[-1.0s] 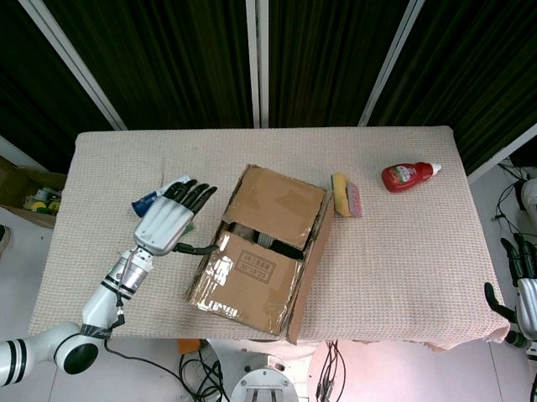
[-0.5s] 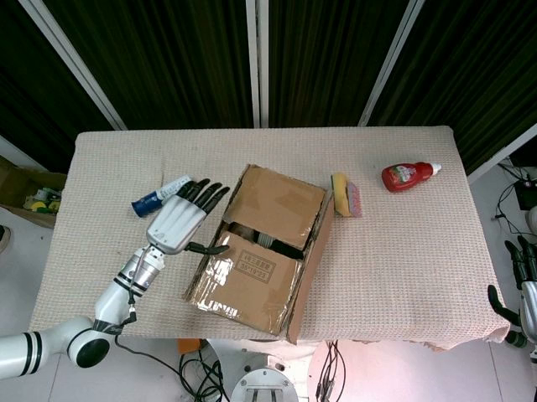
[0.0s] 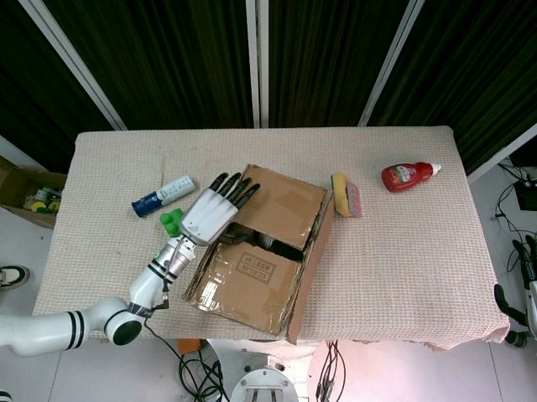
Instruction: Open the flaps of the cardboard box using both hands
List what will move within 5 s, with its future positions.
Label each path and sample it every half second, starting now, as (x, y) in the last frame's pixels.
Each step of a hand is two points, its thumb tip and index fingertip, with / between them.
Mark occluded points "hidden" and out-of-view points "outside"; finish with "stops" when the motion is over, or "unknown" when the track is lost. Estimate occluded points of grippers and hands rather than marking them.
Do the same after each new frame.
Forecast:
brown cardboard box: (262, 250) (262, 250) (268, 248) (271, 242) stops
left robot hand: (251, 237)/(259, 184) (258, 229)/(274, 181) (280, 204)/(297, 154) (305, 171)/(321, 123) (325, 154)/(339, 109) (329, 161)/(346, 115) (279, 173)/(285, 115) (134, 224)/(117, 165) (92, 261)/(66, 208) (82, 268)/(52, 218) (74, 270)/(42, 221)
right robot hand: (497, 285)/(514, 240) (497, 286)/(514, 241) (497, 285)/(514, 241) (497, 284)/(514, 240) (499, 282)/(517, 240) (504, 281)/(522, 238) (481, 274)/(492, 229) (430, 253)/(419, 212) (382, 227)/(357, 191) (331, 225)/(306, 185) (297, 234)/(273, 188)

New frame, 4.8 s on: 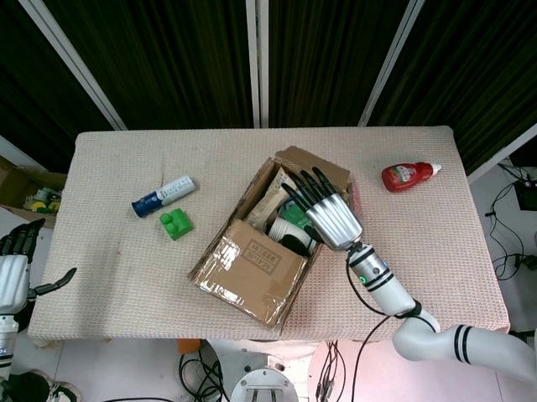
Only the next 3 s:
brown cardboard box: (271, 240) (271, 240) (271, 240) (270, 240) (269, 240) (269, 242) (263, 253)
right robot hand: (306, 228)/(282, 184) (283, 242)/(259, 194) (278, 246)/(255, 194) (272, 256)/(249, 204) (263, 286)/(236, 226) (246, 309)/(227, 240) (243, 316)/(223, 248)

